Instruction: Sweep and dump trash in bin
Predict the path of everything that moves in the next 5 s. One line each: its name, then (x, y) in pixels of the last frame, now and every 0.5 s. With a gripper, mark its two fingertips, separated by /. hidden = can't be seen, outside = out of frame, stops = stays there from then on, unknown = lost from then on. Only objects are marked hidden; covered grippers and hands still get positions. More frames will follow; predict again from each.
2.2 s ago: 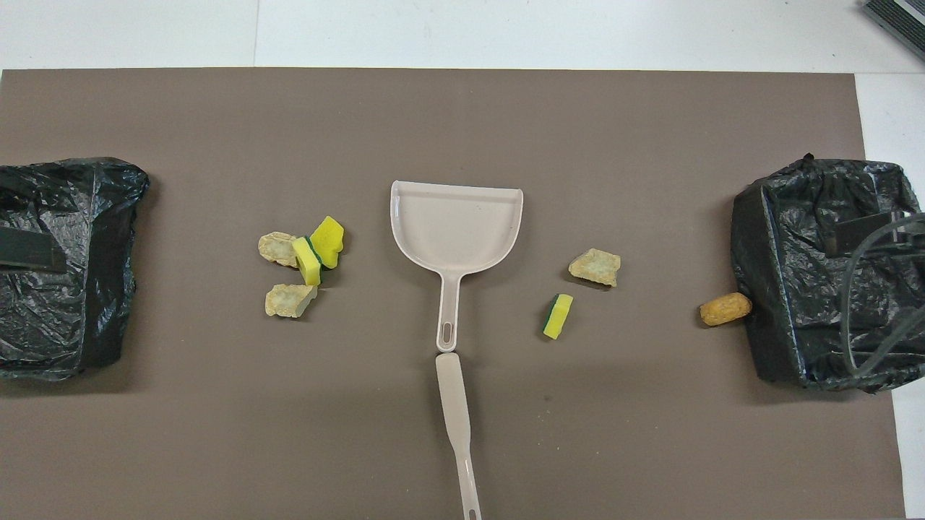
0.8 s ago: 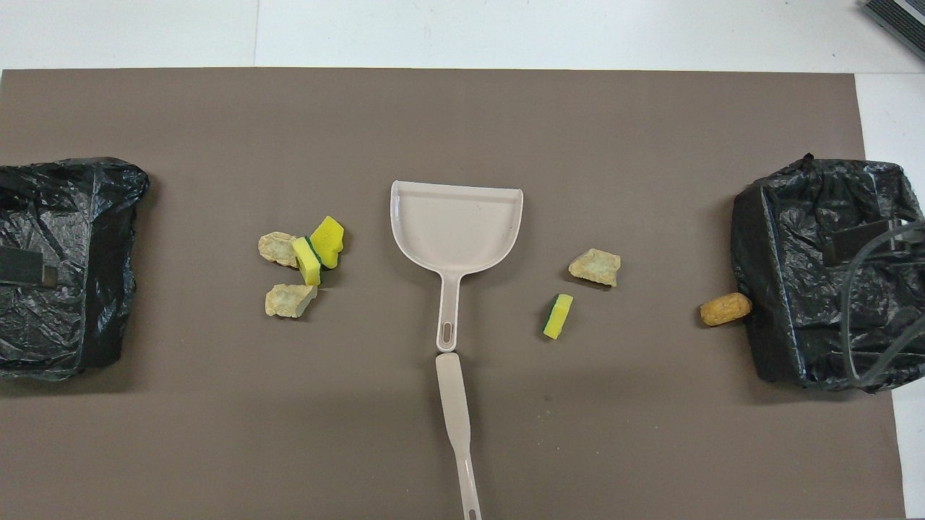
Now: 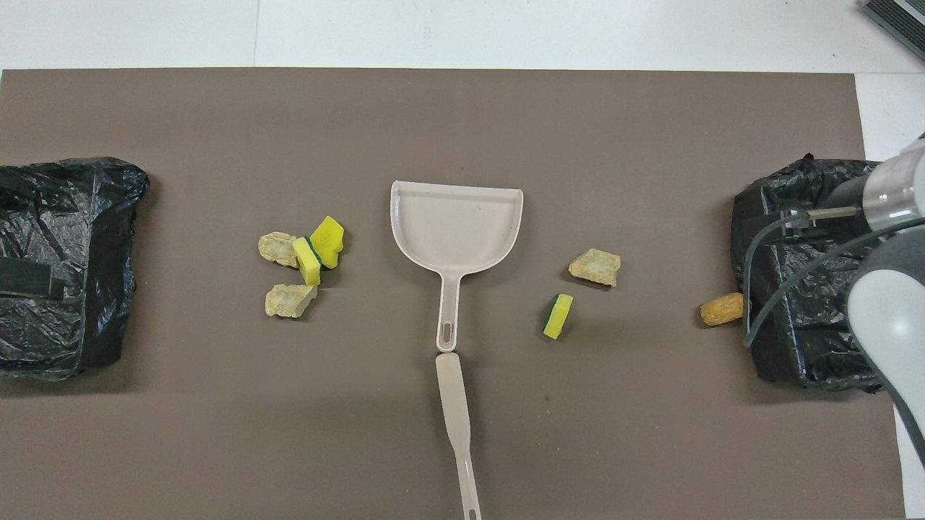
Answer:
beige dustpan: (455, 243) (455, 243) (455, 243) (455, 243) (455, 243) (455, 243) (455, 244) (463, 238) (498, 224) (535, 234) (550, 249)
robot's left gripper: (51, 290)/outside (89, 288)/outside (175, 342)/(93, 342) (227, 393)/(150, 391) (253, 406)/(177, 403) (254, 396)/(180, 395) (257, 395)/(184, 395) (299, 396)/(227, 398) (381, 419)/(312, 424) (477, 452)/(417, 458) (500, 483)/(443, 489)
robot's right gripper: (817, 235)/(747, 238) (715, 215)/(654, 220) (619, 223)/(561, 222) (550, 238)/(494, 233) (493, 276)/(443, 274) (473, 304)/(438, 304) (463, 314)/(445, 315) (479, 307)/(461, 308) (557, 281)/(542, 290) (619, 262)/(612, 279) (638, 252)/(636, 270)

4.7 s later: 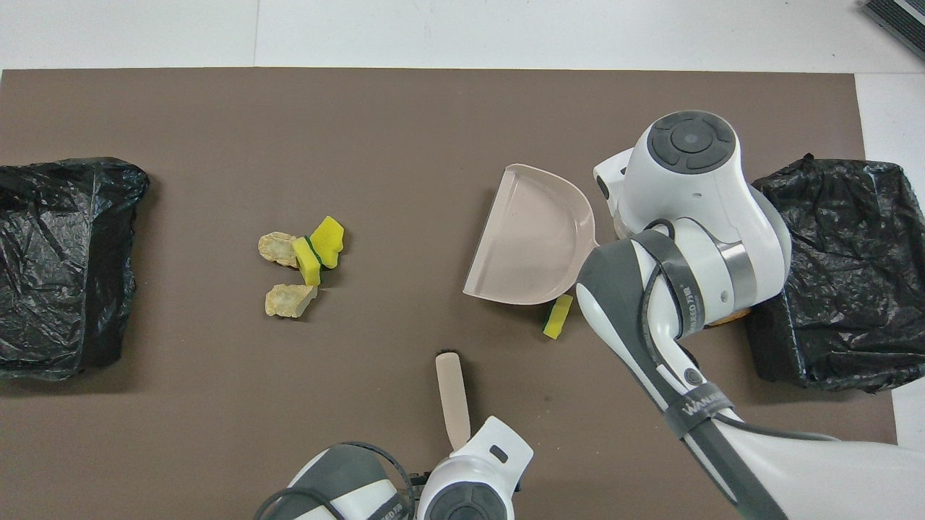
beige dustpan: (548, 241) (551, 253) (553, 264) (553, 265) (548, 267) (530, 276) (512, 289) stops
beige hand brush: (458, 435) (458, 435) (458, 435) (453, 429) (428, 407) (338, 338) (244, 274) (202, 261) (216, 281) (261, 293) (330, 304)
tan crumpled scrap: (279, 248) (279, 248) (279, 248) (279, 248) (279, 248) (279, 248) (279, 248) (279, 248) (279, 248) (298, 251) (364, 269)
tan crumpled scrap: (291, 300) (291, 300) (291, 300) (291, 300) (291, 300) (291, 300) (291, 300) (291, 300) (291, 300) (298, 303) (345, 330)
yellow-green sponge piece: (306, 260) (306, 260) (306, 260) (306, 260) (306, 260) (306, 260) (306, 260) (306, 260) (306, 260) (326, 266) (394, 290)
yellow-green sponge piece: (328, 241) (328, 241) (328, 241) (328, 241) (328, 241) (328, 241) (328, 241) (328, 241) (328, 241) (343, 245) (403, 264)
robot's left gripper: (493, 470)/(434, 475) (495, 482)/(439, 489) (492, 479)/(438, 486) (472, 479)/(457, 481) (451, 447)/(435, 449) (346, 379)/(329, 382) (260, 313)/(242, 315) (194, 300)/(176, 301) (222, 326)/(206, 326) (266, 332)/(251, 332) (335, 341)/(321, 341)
robot's right gripper: (632, 258)/(626, 275) (637, 253)/(636, 272) (639, 257)/(639, 275) (639, 258)/(638, 276) (634, 256)/(634, 275) (609, 256)/(611, 275) (591, 263)/(593, 281) stops

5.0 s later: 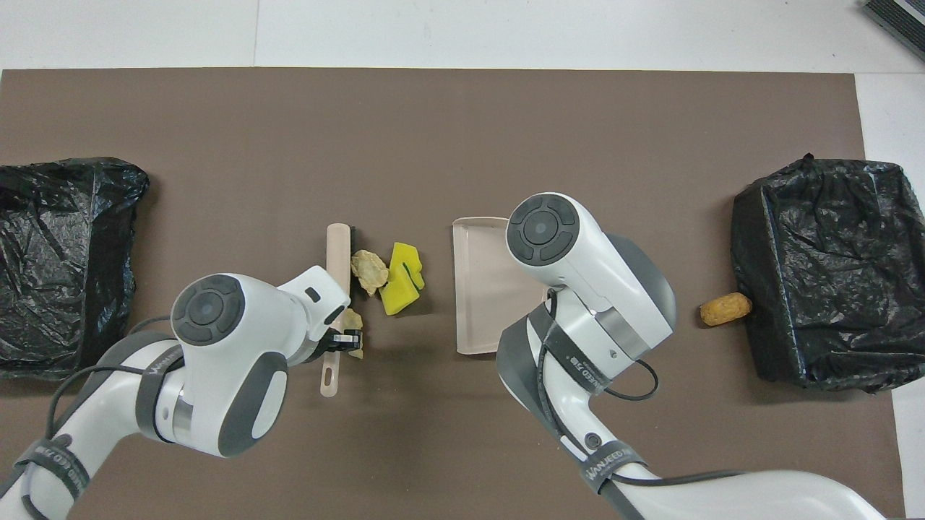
beige dustpan: (513, 285) (513, 285) (513, 285) (508, 282) (497, 277) (495, 283) (493, 289) (496, 293) (497, 294) (495, 288) (495, 285)
beige hand brush: (335, 305) (401, 319) (420, 322) (401, 322) (333, 345) (342, 361) (354, 376) (412, 359) (450, 348) (444, 347) (407, 340)
tan crumpled scrap: (369, 270) (432, 283) (449, 286) (450, 289) (432, 290) (431, 297) (429, 303) (454, 278) (469, 257) (470, 245) (469, 240)
tan crumpled scrap: (348, 332) hidden hidden hidden (356, 332) (362, 332) (368, 331) (428, 308) (467, 291) (467, 283) (461, 279)
yellow-green sponge piece: (399, 292) (458, 316) (474, 322) (477, 323) (466, 318) (467, 325) (468, 333) (476, 335) (483, 337) (484, 334) hidden
yellow-green sponge piece: (408, 266) (468, 287) (485, 294) (490, 296) (479, 291) (478, 297) (477, 303) (485, 307) (490, 306) (498, 300) (497, 309)
robot's left gripper: (342, 343)/(328, 343) (407, 357)/(393, 356) (439, 361)/(425, 362) (419, 355)/(404, 356) (352, 381)/(336, 386) (332, 426)/(317, 435) (374, 409)/(360, 416) (437, 379)/(423, 384) (471, 381)/(456, 384) (454, 386)/(439, 387) (421, 369)/(405, 371)
robot's right gripper: (592, 267)/(593, 286) (592, 268)/(592, 286) (591, 268)/(592, 287) (589, 269)/(589, 287) (575, 264)/(576, 282) stops

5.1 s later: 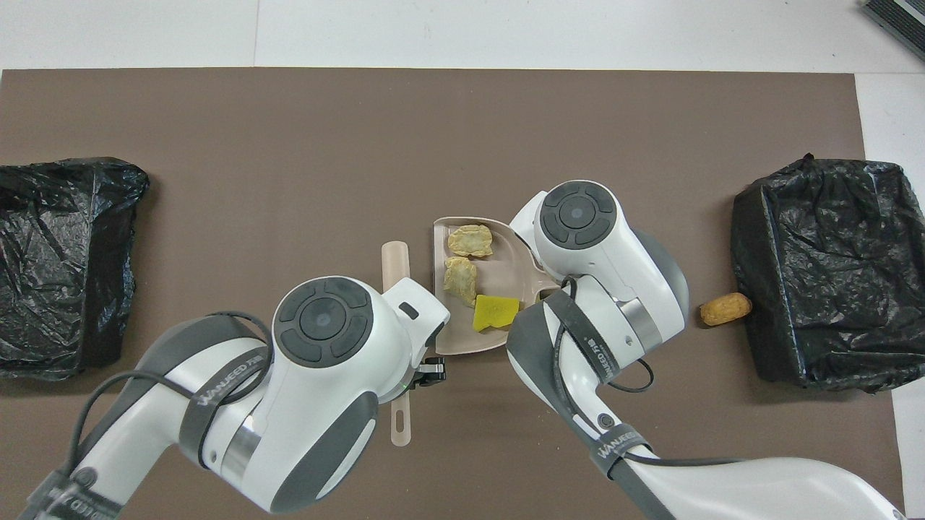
beige dustpan: (494, 285) (499, 283) (510, 292) (512, 299) (498, 294) (493, 293) (490, 293) (519, 277) (566, 256) (660, 246) (773, 258)
beige hand brush: (397, 338) (377, 372) (330, 428) (352, 446) (401, 396) (420, 376) (424, 369) (418, 372) (414, 380) (454, 398) (463, 410)
tan crumpled scrap: (468, 240) (473, 238) (483, 251) (481, 257) (469, 252) (464, 253) (461, 256) (490, 239) (536, 213) (623, 197) (729, 207)
tan crumpled scrap: (460, 279) (464, 277) (477, 290) (477, 296) (462, 291) (462, 293) (465, 299) (495, 286) (543, 267) (634, 258) (742, 271)
yellow-green sponge piece: hidden hidden (366, 351) (366, 351) (411, 317) (438, 296) (455, 283) (490, 263) (539, 239) (634, 229) (748, 240)
yellow-green sponge piece: (496, 312) (500, 309) (514, 321) (515, 326) (500, 322) (494, 320) (491, 322) (523, 308) (574, 288) (671, 282) (782, 294)
robot's left gripper: (411, 379)/(394, 381) (389, 415)/(371, 417) (349, 463)/(332, 470) (373, 478)/(359, 487) (420, 429)/(406, 436) (458, 396)/(444, 399) (444, 403)/(430, 406) (411, 380)/(395, 384) (413, 411)/(396, 413) (472, 440)/(456, 443) (479, 447)/(464, 449)
robot's right gripper: (575, 270)/(576, 288) (579, 267)/(580, 285) (590, 269)/(593, 287) (589, 273)/(592, 290) (575, 274)/(577, 292) (568, 277)/(570, 294) (566, 281)/(566, 299) (574, 263)/(574, 281) (649, 235)/(651, 255) (757, 217)/(762, 238) (881, 231)/(889, 252)

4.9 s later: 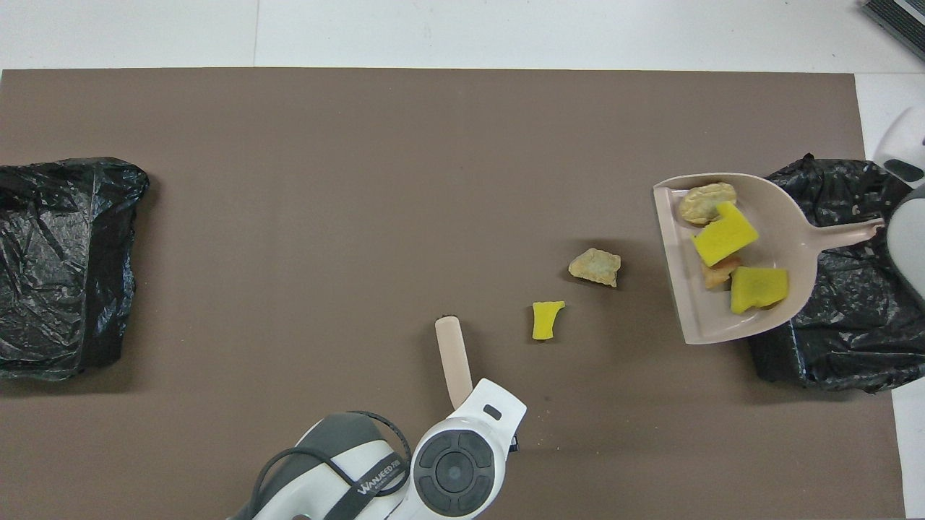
beige dustpan: (750, 253) (836, 266) (892, 262) (924, 260) (924, 268) (923, 275) (924, 266) (924, 263) (918, 263) (918, 257) (907, 252)
tan crumpled scrap: (707, 202) (791, 214) (845, 212) (871, 210) (841, 206) (815, 202) stops
tan crumpled scrap: (720, 266) (804, 278) (858, 273) (874, 266) (841, 265) (818, 267) stops
yellow-green sponge piece: (724, 235) (808, 247) (857, 244) (868, 241) (829, 241) (802, 243) stops
yellow-green sponge piece: (759, 289) (843, 300) (895, 296) (909, 292) (893, 299) (890, 307) (899, 299) (905, 299) (889, 301) (885, 295) (885, 289)
robot's left gripper: (479, 443)/(464, 446) (478, 454)/(463, 457) (488, 432)/(440, 442) (440, 351)/(386, 370) (352, 304)/(294, 323) (266, 284)/(207, 294) (203, 274)/(138, 284) (162, 271)/(88, 281) (124, 278)/(39, 289) (100, 276)/(10, 288) (94, 277)/(3, 289)
robot's right gripper: (856, 225)/(862, 246) outside outside outside outside outside outside outside outside outside outside

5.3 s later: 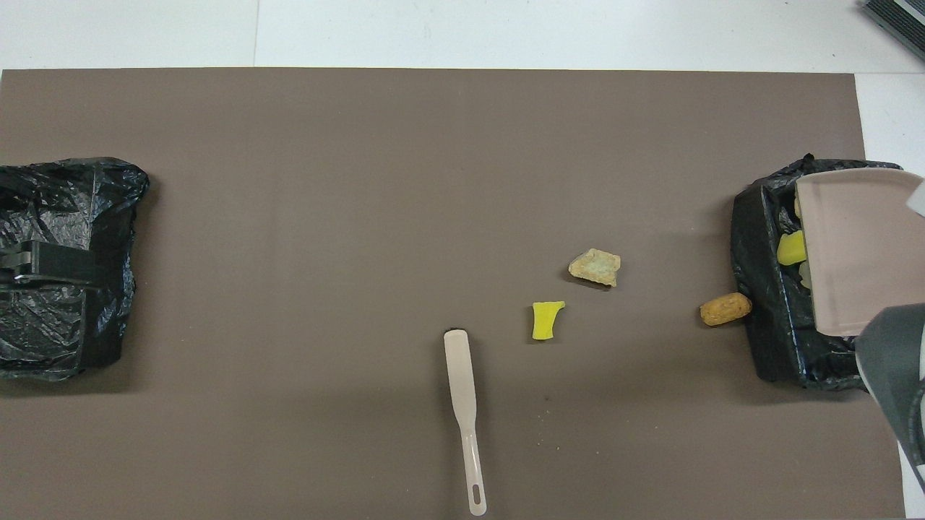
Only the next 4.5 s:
beige dustpan: (886, 250) (825, 222) (763, 190) (691, 181) (579, 203) (499, 210) (467, 218) stops
robot's right gripper: outside outside (848, 257)/(829, 273) (729, 272)/(707, 277) (586, 287)/(566, 287) (505, 284)/(486, 282) (469, 284)/(451, 283) (476, 278)/(436, 274) (499, 290)/(441, 287) (495, 351)/(435, 350)

